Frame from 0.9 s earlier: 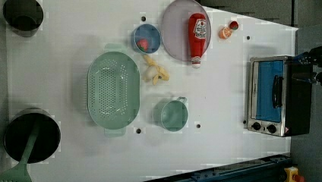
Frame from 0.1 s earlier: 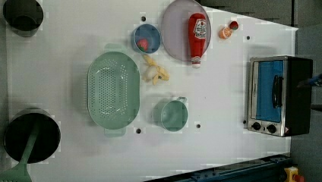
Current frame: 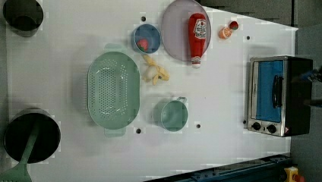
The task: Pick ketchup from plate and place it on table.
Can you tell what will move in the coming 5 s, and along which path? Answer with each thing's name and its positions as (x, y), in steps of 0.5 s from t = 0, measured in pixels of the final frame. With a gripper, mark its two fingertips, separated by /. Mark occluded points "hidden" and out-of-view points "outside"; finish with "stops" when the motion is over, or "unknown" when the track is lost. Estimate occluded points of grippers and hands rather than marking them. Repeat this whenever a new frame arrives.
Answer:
red ketchup bottle: (197, 38) (197, 38) (197, 38) (197, 37) (196, 36) (196, 34) (201, 33) (206, 36) (228, 37) (262, 49) (261, 66)
black robot gripper: (292, 80)/(304, 103) (244, 65)/(259, 82) (217, 60)/(233, 71) (205, 53)/(222, 61) (194, 45)/(211, 51) (186, 39)/(203, 42) (189, 37)/(207, 40) (195, 40)/(212, 42) (216, 41)/(235, 43) (248, 52)/(270, 53) (248, 67)/(269, 69)

